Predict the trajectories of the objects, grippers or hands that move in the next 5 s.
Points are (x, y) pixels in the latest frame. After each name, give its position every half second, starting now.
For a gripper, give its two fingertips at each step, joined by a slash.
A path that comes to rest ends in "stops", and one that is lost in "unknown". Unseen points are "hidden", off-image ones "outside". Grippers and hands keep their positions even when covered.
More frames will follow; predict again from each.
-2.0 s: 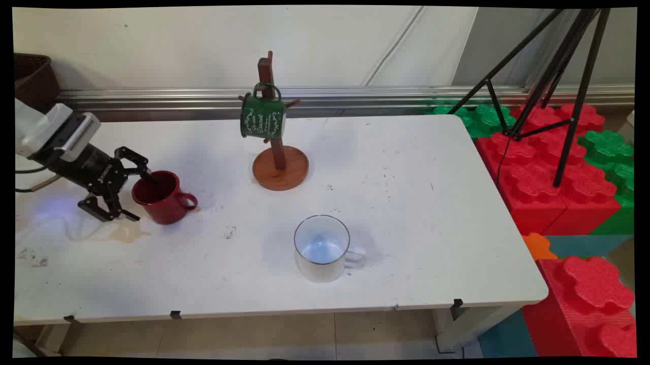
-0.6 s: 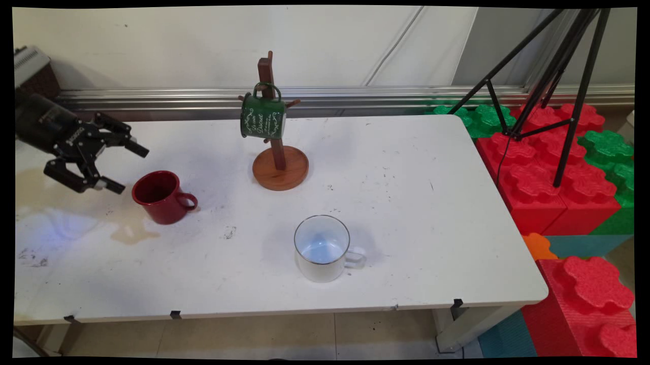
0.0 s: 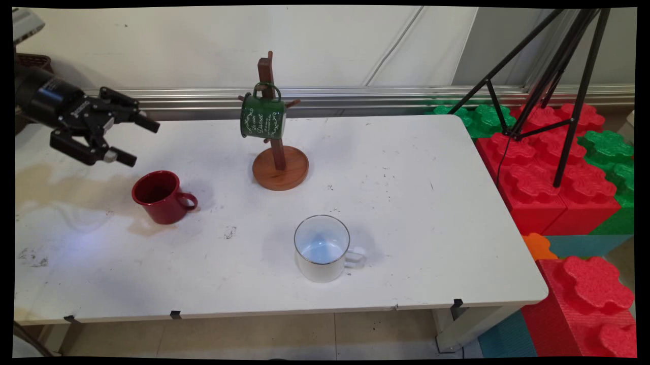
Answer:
black robot gripper: (135, 162)/(157, 128) (153, 146)/(173, 114) (178, 140)/(194, 109) (202, 140)/(215, 112) (225, 140)/(236, 114) (243, 139)/(253, 115) (254, 138)/(264, 116) (256, 136)/(265, 116) (255, 134)/(264, 116) (259, 132)/(265, 120) (263, 129)/(265, 122)

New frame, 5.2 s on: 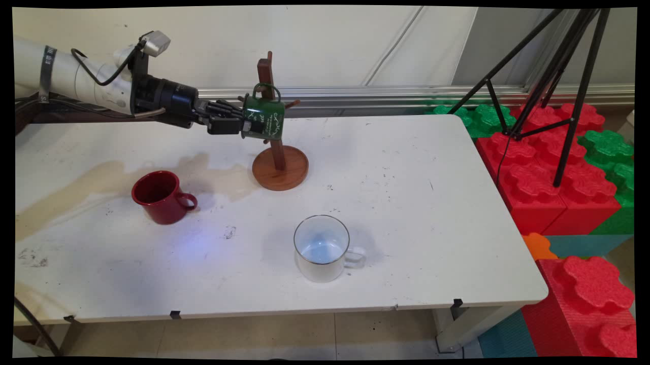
green mug with white lettering: (263, 117) (263, 116) (262, 116) (254, 117) (237, 123) (220, 121) (203, 118) (192, 115) (186, 118) (184, 128) (182, 138)
black robot gripper: (264, 128)/(265, 123) (263, 127)/(264, 122) (261, 127)/(262, 122) (250, 132)/(251, 125) (231, 139)/(233, 132) (213, 138)/(215, 131) (195, 134)/(198, 128) (185, 133)/(188, 127) (180, 135)/(183, 129) (177, 143)/(180, 138) (174, 153)/(178, 148)

